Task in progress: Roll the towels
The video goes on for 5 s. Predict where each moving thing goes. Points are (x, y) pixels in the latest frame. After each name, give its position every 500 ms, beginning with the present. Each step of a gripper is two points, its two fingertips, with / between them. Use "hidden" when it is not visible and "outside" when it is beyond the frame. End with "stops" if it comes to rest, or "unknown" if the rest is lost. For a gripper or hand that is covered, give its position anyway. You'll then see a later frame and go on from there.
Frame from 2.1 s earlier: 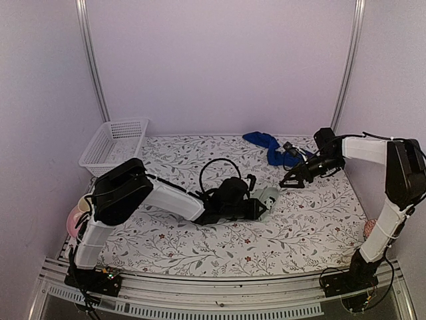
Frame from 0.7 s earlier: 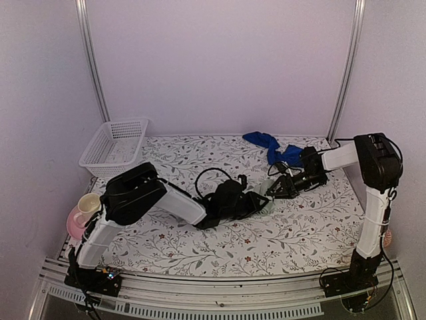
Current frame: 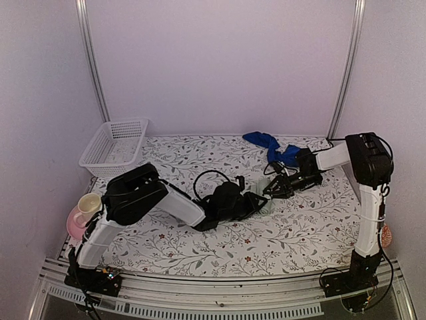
light green panda towel: (262, 197) (260, 197) (260, 197) (258, 197) (255, 184) (257, 175) (256, 180) (254, 187) (252, 190) stops
robot's left gripper: (262, 204)/(266, 202) (258, 204)/(260, 201) (258, 203)/(260, 201) (251, 205)/(259, 200) (236, 198)/(252, 197) (246, 190)/(253, 191) (255, 190)/(259, 190) (253, 196)/(257, 195) (256, 195)/(262, 193) (258, 196)/(263, 194) (257, 199)/(260, 197)
robot's right gripper: (264, 193)/(267, 197) (261, 193)/(264, 197) (259, 193)/(261, 197) (258, 194)/(258, 196) (258, 181)/(257, 182) (263, 171)/(261, 172) (257, 179)/(255, 179) (255, 187)/(254, 187) (252, 187)/(251, 187) stops

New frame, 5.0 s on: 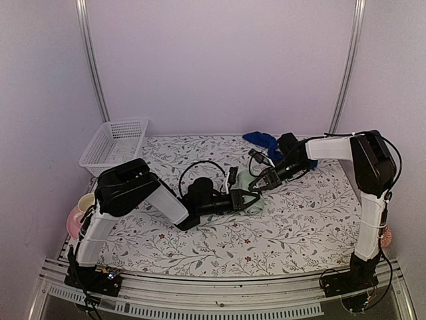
light green panda towel: (250, 191) (241, 191) (178, 156) (123, 128) (126, 150) (124, 158) (124, 162) stops
robot's left gripper: (257, 199)/(259, 197) (246, 197)/(249, 196) (178, 148)/(183, 147) (126, 134)/(131, 133) (130, 157)/(134, 157) (129, 174)/(133, 174) (129, 178)/(135, 177) (121, 170)/(132, 170) (123, 174)/(133, 173) (121, 176)/(136, 175) (115, 167)/(133, 166)
robot's right gripper: (250, 190)/(250, 189) (261, 179)/(265, 176) (270, 181)/(278, 173) (271, 178)/(279, 169) (271, 176)/(278, 168) (270, 177)/(276, 168) stops

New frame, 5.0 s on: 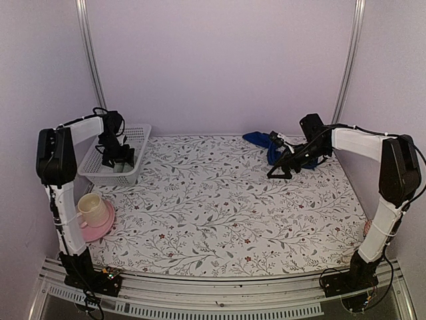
light green panda towel: (122, 164) (123, 164) (124, 164) (126, 164) (127, 164) (128, 164) (131, 163) stops
robot's left gripper: (115, 167)/(133, 166) (119, 168)/(134, 167) (116, 162)/(133, 162) (123, 162)/(139, 163) (125, 166)/(139, 166) (133, 171)/(137, 171) (131, 166)/(134, 165) (135, 172)/(140, 168) (129, 170)/(138, 164) (128, 160)/(139, 155) (130, 167)/(143, 165)

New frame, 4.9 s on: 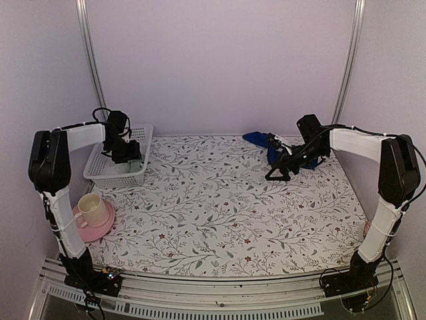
robot's left gripper: (129, 161)/(142, 159) (131, 171)/(141, 171) (139, 171)/(141, 171) (139, 172)/(140, 171) (134, 172)/(140, 168) (130, 172)/(137, 167) (128, 165)/(143, 159) (130, 164)/(146, 163) (133, 170)/(146, 172) (145, 171)/(146, 171) (144, 171)/(144, 170)

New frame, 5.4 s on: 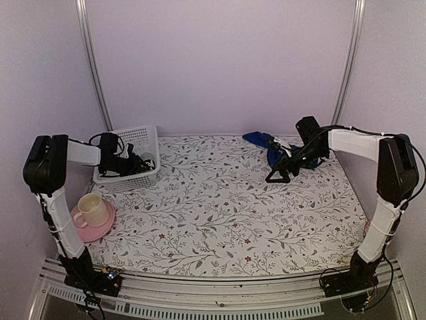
light green panda towel: (144, 164) (145, 164) (145, 164) (145, 164) (145, 164) (145, 164) (143, 165) hidden hidden hidden (136, 164)
white plastic basket: (127, 159) (127, 159) (127, 159) (127, 159) (127, 159) (127, 160) (125, 160) (118, 159) stops
robot's left gripper: (144, 173)/(149, 168) (138, 167)/(147, 160) (140, 153)/(144, 150) (144, 164)/(148, 161) (142, 153)/(151, 147) (158, 147)/(176, 142) (164, 159)/(183, 156) (151, 165)/(171, 161) (158, 181)/(179, 180) (169, 175)/(190, 177) (174, 181)/(195, 185)
robot's right gripper: (266, 181)/(272, 170) (266, 181)/(272, 170) (266, 182)/(273, 170) (266, 183)/(272, 171) (267, 183)/(274, 171) (287, 165)/(300, 154) (295, 157)/(308, 148) (296, 161)/(307, 154) (295, 167)/(303, 159) (300, 163)/(310, 155) (304, 164)/(314, 156)

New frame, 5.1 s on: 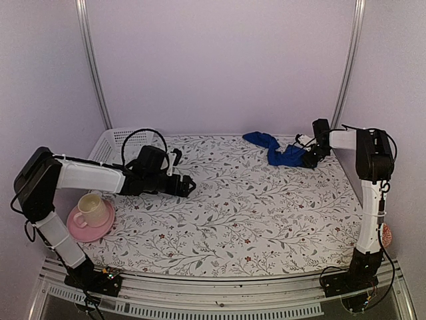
blue towel: (280, 151) (280, 151) (280, 151) (280, 151) (280, 151) (280, 151) (280, 151) (280, 152) (275, 160) (271, 168) (270, 171)
robot's left gripper: (175, 183)/(195, 187) (179, 187)/(199, 192) (181, 189)/(200, 194) (182, 190)/(201, 196) (183, 191)/(203, 197) (184, 191)/(203, 197) (186, 193)/(205, 199) (186, 193)/(206, 199) (190, 193)/(208, 198) (246, 169)/(265, 179) (246, 180)/(260, 188)
robot's right gripper: (304, 163)/(314, 155) (298, 159)/(305, 153) (292, 158)/(300, 151) (287, 149)/(293, 143) (290, 162)/(296, 158) (293, 163)/(297, 159) (294, 166)/(296, 164) (293, 165)/(293, 165) (291, 142)/(291, 142) (267, 161)/(267, 160) (265, 169)/(265, 169)

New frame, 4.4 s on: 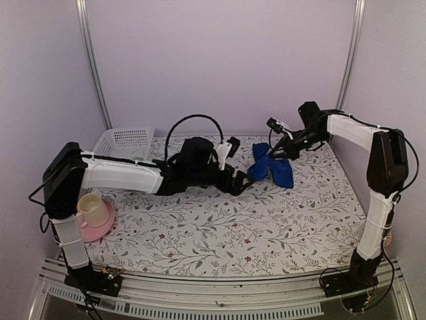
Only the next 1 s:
robot's left gripper: (233, 171)/(252, 181) (246, 185)/(258, 192) (256, 179)/(258, 180)
robot's right gripper: (270, 157)/(270, 156) (265, 168)/(265, 168) (265, 171)/(266, 170)

